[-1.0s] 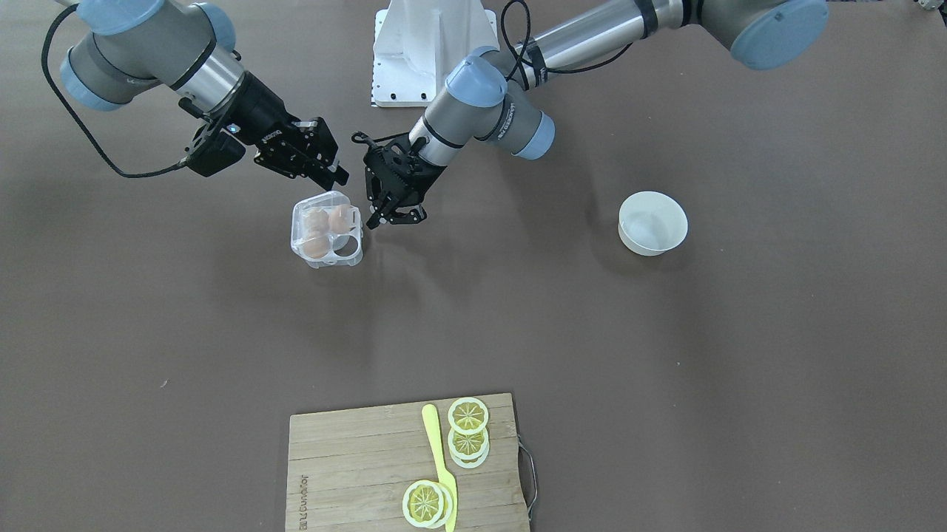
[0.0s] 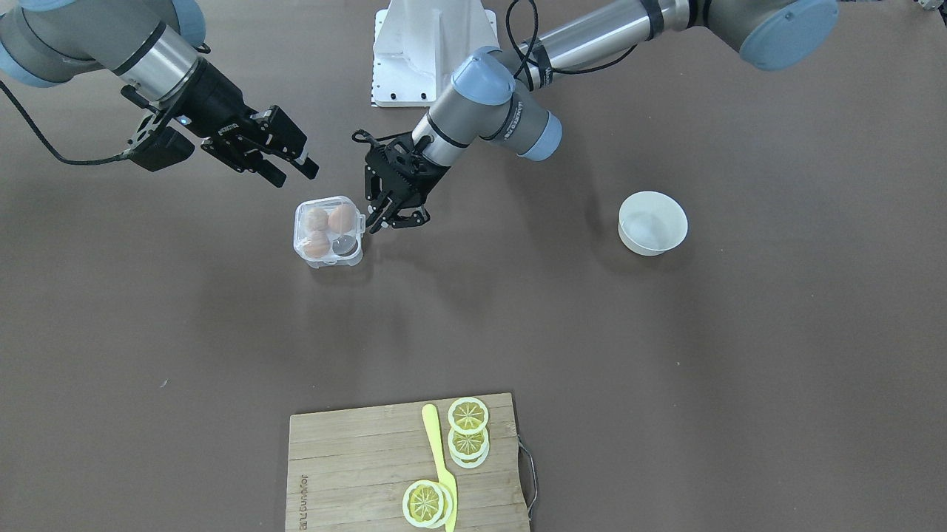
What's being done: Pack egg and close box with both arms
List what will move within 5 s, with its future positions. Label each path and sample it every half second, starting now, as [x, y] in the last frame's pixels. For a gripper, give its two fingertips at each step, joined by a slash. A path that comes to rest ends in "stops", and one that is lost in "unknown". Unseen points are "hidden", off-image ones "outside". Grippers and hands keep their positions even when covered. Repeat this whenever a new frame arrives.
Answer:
robot's left gripper: [373, 230]/[370, 227] [422, 258]/[393, 227] [450, 250]/[410, 213] [509, 231]/[458, 202] [657, 266]/[595, 236] [840, 277]/[769, 246] outside/[898, 229] outside outside outside outside
robot's right gripper: [314, 176]/[285, 184] [309, 168]/[267, 176] [261, 168]/[212, 170] [187, 189]/[129, 186] [28, 222]/outside outside outside outside outside outside outside

